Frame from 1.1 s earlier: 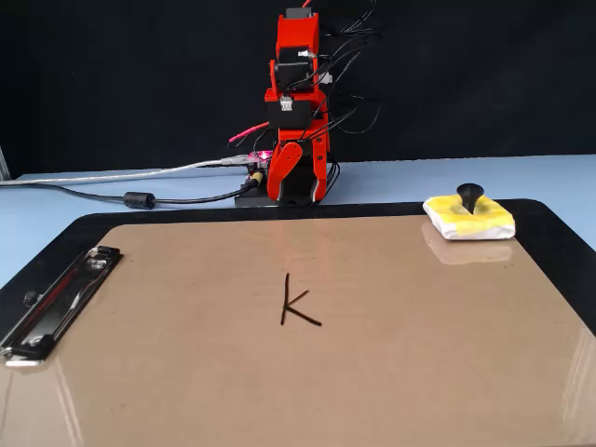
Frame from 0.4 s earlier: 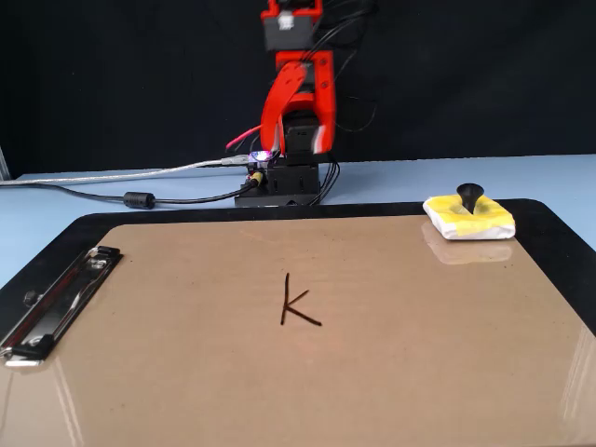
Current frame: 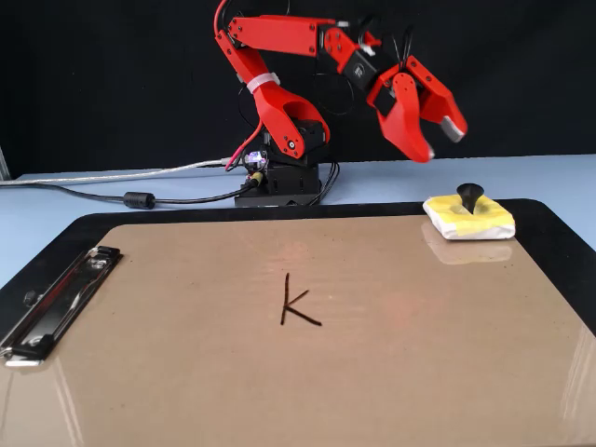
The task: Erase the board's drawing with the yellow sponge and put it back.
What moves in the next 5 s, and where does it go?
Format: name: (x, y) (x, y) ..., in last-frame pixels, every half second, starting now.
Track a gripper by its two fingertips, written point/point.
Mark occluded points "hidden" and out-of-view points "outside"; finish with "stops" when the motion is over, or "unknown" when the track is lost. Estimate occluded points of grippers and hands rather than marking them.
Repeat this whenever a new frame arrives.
yellow sponge with black knob: (469, 216) (469, 216) (470, 217) (471, 218) (401, 175) (292, 234) (286, 273) (279, 308) (284, 302) (293, 270) (305, 257)
red robot gripper: (428, 159)/(460, 139) (460, 196)/(483, 178) (462, 219)/(484, 198) (470, 217)/(485, 199) (388, 175)/(418, 163) (273, 233)/(306, 232) (264, 269)/(300, 269) (254, 302)/(293, 303) (260, 299)/(296, 300) (271, 270)/(304, 268) (286, 257)/(316, 255)

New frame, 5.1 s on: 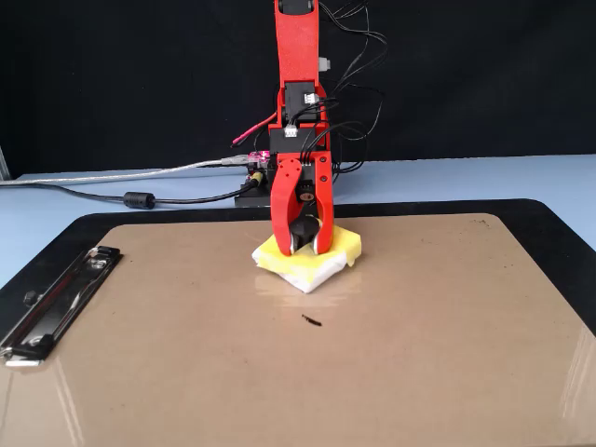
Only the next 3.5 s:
yellow sponge with black knob: (307, 254) (312, 261) (320, 309) (441, 225) (481, 211) (494, 226) (502, 235) (502, 235)
red robot gripper: (289, 254)/(319, 252) (294, 262)/(325, 260) (299, 311)/(335, 309) (436, 235)/(464, 222) (459, 192)/(490, 175) (446, 168)/(483, 149) (397, 163)/(438, 149) (294, 190)/(335, 189)

